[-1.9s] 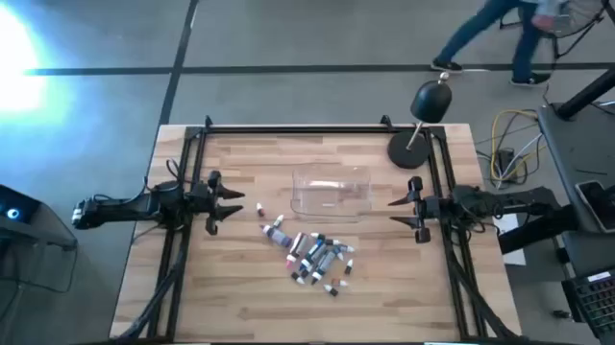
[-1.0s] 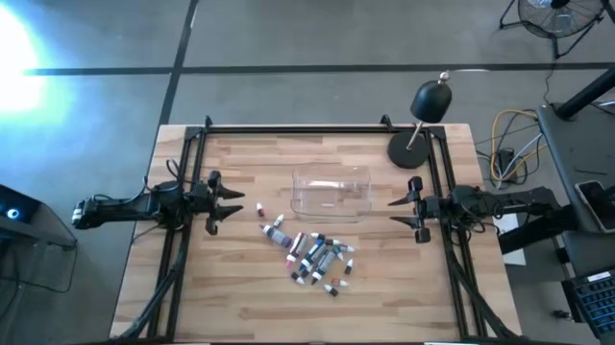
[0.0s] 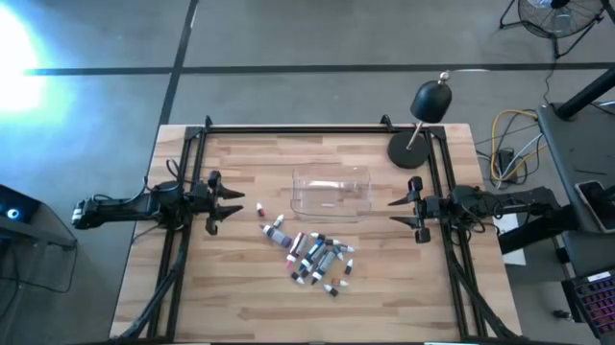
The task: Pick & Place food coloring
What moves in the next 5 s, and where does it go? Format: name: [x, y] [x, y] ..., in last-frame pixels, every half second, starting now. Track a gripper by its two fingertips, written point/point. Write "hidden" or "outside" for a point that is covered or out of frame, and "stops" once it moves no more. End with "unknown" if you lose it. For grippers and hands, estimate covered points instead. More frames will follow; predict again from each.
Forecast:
robot's right gripper: [389, 218]/[387, 206] [389, 218]/[387, 207] [390, 212]/[387, 210] [386, 207]/[384, 210] [379, 238]/[382, 237] [372, 264]/[380, 261] [347, 263]/[361, 262] [347, 263]/[358, 264] [350, 263]/[355, 264] [349, 259]/[359, 259] [344, 269]/[348, 258]

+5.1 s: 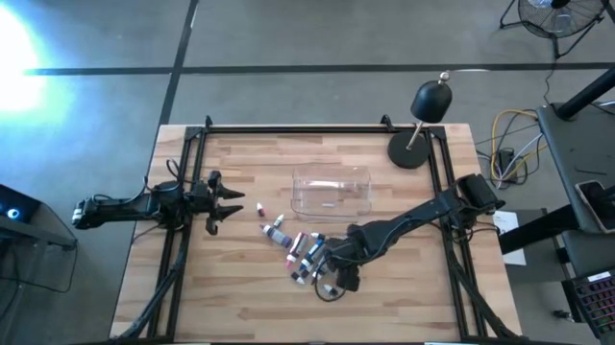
robot's left gripper: [245, 199]/[245, 206] [245, 199]/[245, 206] [245, 199]/[245, 206] [245, 199]/[245, 206] [245, 199]/[245, 206] [245, 199]/[245, 206] [245, 199]/[245, 206] [245, 199]/[245, 206] [245, 199]/[245, 206] [243, 191]/[244, 198] [240, 180]/[239, 180]
robot's right gripper: [344, 271]/[346, 259] [355, 274]/[352, 263] [356, 272]/[352, 263] [351, 271]/[349, 264] [348, 273]/[345, 265] [347, 271]/[345, 268] [345, 231]/[345, 228] [345, 191]/[353, 184] [346, 228]/[352, 214] [373, 250]/[380, 238] [383, 259]/[392, 249]

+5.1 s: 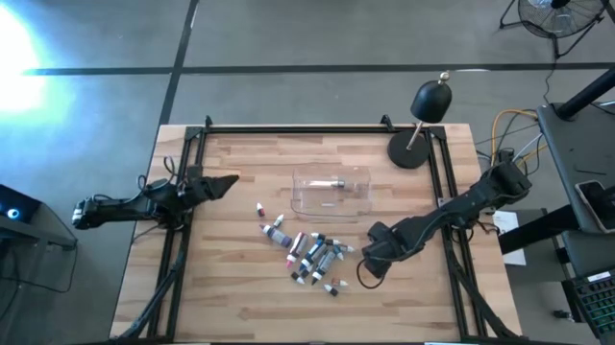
robot's left gripper: [240, 179]/[239, 178] [243, 193]/[245, 194] [253, 202]/[257, 202] [259, 203]/[264, 203] [260, 208]/[265, 207] [265, 207]/[271, 207] [268, 205]/[271, 209] [273, 216]/[271, 222] [276, 216]/[273, 221] [275, 210]/[272, 215] [272, 208]/[270, 214]
robot's right gripper: [381, 260]/[391, 251] [381, 259]/[391, 251] [393, 252]/[405, 245] [410, 247]/[421, 240] [409, 244]/[420, 236] [409, 244]/[420, 237] [394, 253]/[406, 248] [374, 256]/[385, 249] [376, 255]/[387, 248] stops

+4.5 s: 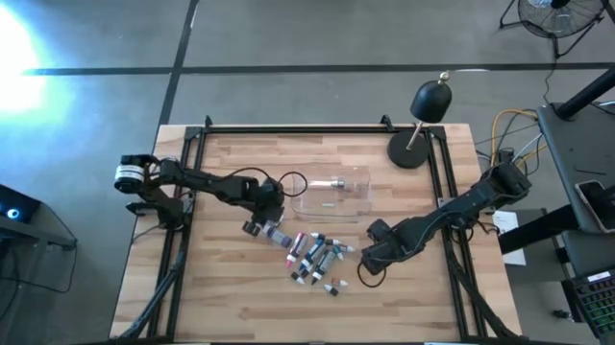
robot's left gripper: [275, 210]/[272, 215] [272, 208]/[270, 214] [270, 208]/[269, 213] [270, 208]/[270, 210] [281, 181]/[281, 182] [319, 175]/[322, 181] [286, 183]/[289, 195] [262, 214]/[261, 226] [267, 222]/[262, 234] [273, 226]/[269, 237] [270, 229]/[268, 233]
robot's right gripper: [378, 256]/[388, 247] [379, 254]/[388, 245] [379, 253]/[389, 245] [377, 250]/[389, 243] [378, 230]/[390, 226] [388, 224]/[401, 220] [366, 253]/[373, 242] [347, 261]/[355, 250] [345, 266]/[355, 256] [352, 266]/[361, 255] [362, 255]/[371, 244]

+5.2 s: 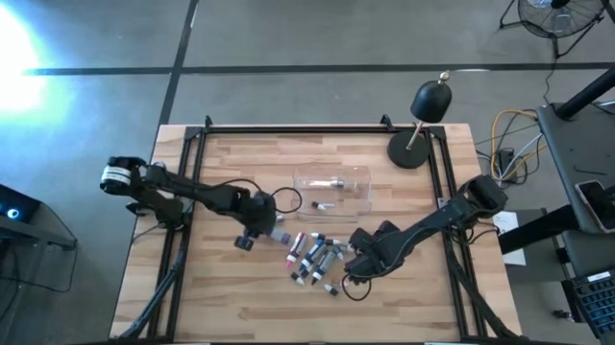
large purple food coloring bottle: [276, 234] [239, 212] [239, 220] [239, 228] [236, 236] [225, 247] [213, 259] [207, 265] [209, 265] hidden hidden
robot's left gripper: [266, 227]/[265, 231] [224, 209]/[223, 213] [212, 221]/[212, 225] [224, 223]/[224, 227] [216, 244]/[218, 248] [197, 265]/[200, 269] [194, 267]/[198, 271] [194, 267]/[200, 273] [202, 255]/[206, 262] [219, 253]/[223, 258] [232, 243]/[239, 247]
robot's right gripper: [364, 254]/[373, 243] [379, 262]/[391, 255] [398, 266]/[409, 258] [398, 251]/[410, 245] [397, 249]/[409, 243] [395, 246]/[407, 240] [395, 246]/[406, 239] stops

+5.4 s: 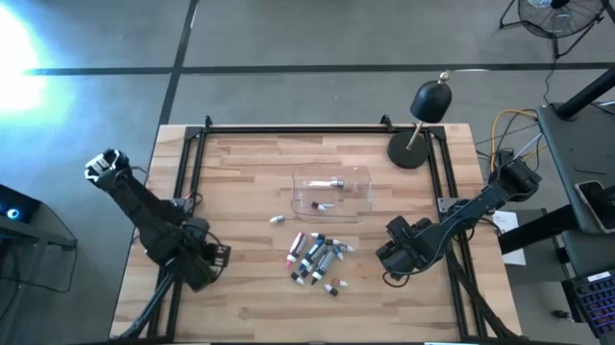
large purple food coloring bottle: hidden hidden [209, 267] [209, 267] hidden hidden hidden hidden hidden [260, 230] hidden
robot's left gripper: [204, 254]/[212, 255] [197, 261]/[205, 262] [182, 266]/[190, 269] [190, 264]/[199, 267] [202, 263]/[216, 268] [202, 269]/[215, 274] [200, 271]/[209, 275] [203, 271]/[209, 274] [215, 268]/[218, 269] [267, 214]/[269, 215] [301, 175]/[302, 178]

